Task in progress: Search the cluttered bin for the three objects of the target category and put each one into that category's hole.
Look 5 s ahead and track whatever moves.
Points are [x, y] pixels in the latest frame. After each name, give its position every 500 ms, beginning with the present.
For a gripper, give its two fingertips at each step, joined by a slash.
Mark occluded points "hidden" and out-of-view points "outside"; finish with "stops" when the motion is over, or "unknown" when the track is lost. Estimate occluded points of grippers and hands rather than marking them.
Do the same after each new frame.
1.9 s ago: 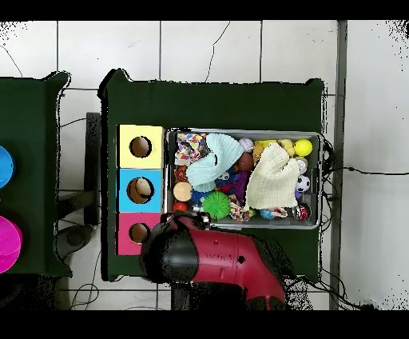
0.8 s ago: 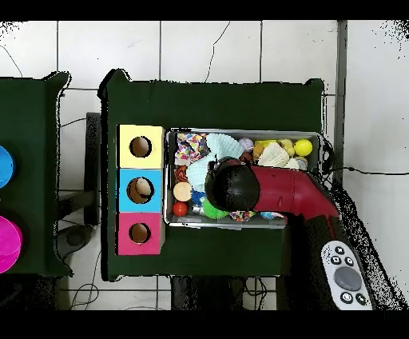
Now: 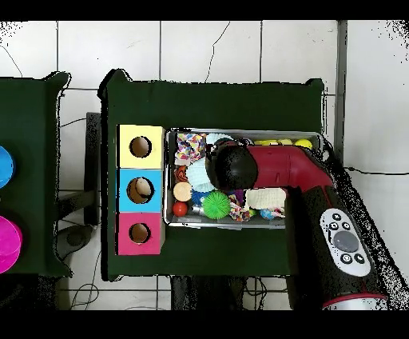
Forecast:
robot gripper: [219, 159]/[236, 157] [229, 154]/[246, 151] [238, 153]/[255, 149] [246, 153]/[263, 148] [255, 157]/[270, 151] [257, 159]/[272, 152] [256, 160]/[271, 152] [255, 160]/[270, 152] [254, 161]/[269, 152] [254, 162]/[268, 152] [253, 164]/[265, 153]

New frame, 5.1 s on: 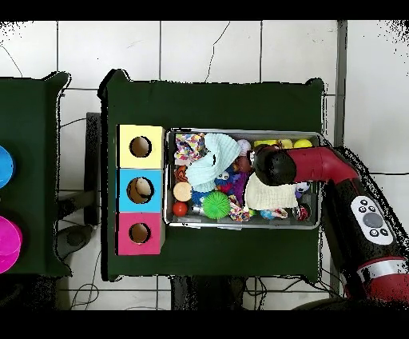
robot gripper: [253, 164]/[265, 153] [252, 167]/[261, 153] [252, 170]/[259, 155] [251, 170]/[256, 154] [250, 170]/[253, 154] [251, 171]/[253, 155] [257, 173]/[259, 158] [264, 176]/[266, 162] [266, 178]/[267, 164] [263, 176]/[265, 165] [261, 174]/[262, 167]

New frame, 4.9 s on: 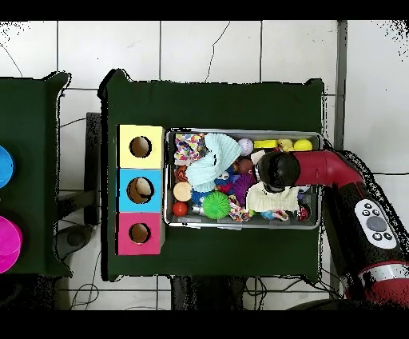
small brown teddy bear: hidden hidden hidden hidden hidden hidden [208, 198] [193, 209] [174, 218] [158, 223] hidden
robot gripper: [261, 174]/[262, 167] [259, 175]/[260, 168] [253, 177]/[254, 169] [245, 176]/[246, 169] [233, 176]/[234, 169] [219, 183]/[219, 175] [205, 196]/[206, 189] [190, 206]/[191, 199] [170, 216]/[171, 209] [153, 221]/[154, 214] [142, 229]/[143, 222]

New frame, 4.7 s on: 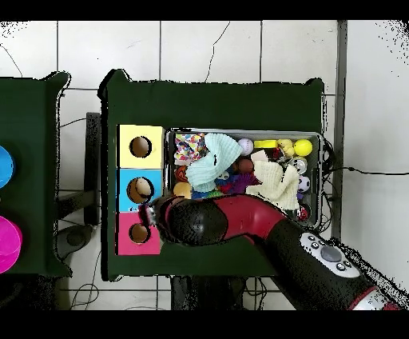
robot gripper: [150, 222]/[150, 215] [137, 233]/[138, 226] [129, 241]/[130, 234] [121, 245]/[121, 238] [116, 249]/[117, 242] [114, 252]/[115, 245] [112, 255]/[113, 248] [115, 253]/[116, 246] [117, 250]/[118, 243] [119, 249]/[119, 242] [119, 247]/[120, 240]

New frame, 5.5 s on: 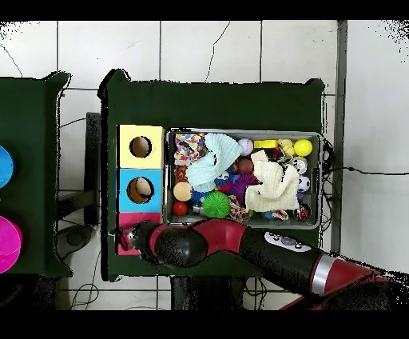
robot gripper: [123, 240]/[124, 233] [125, 234]/[127, 227] [125, 229]/[128, 222] [126, 229]/[128, 222] [127, 229]/[129, 222] [128, 233]/[130, 223] [130, 238]/[128, 222] [128, 239]/[125, 223] [128, 236]/[123, 219] [138, 226]/[133, 209] [146, 208]/[143, 192]

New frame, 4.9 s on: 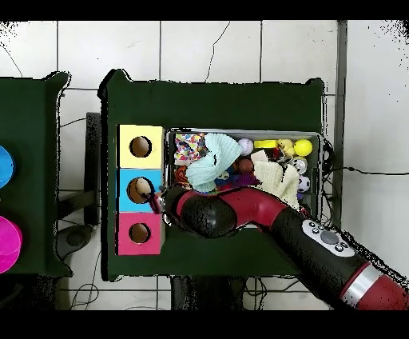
robot gripper: [145, 210]/[142, 194] [154, 191]/[152, 175] [172, 169]/[176, 153] [193, 144]/[204, 130] [208, 126]/[223, 116] [225, 113]/[242, 104] [241, 102]/[258, 93] [252, 96]/[270, 85] [267, 96]/[286, 87] [288, 104]/[307, 95] [316, 118]/[336, 113]

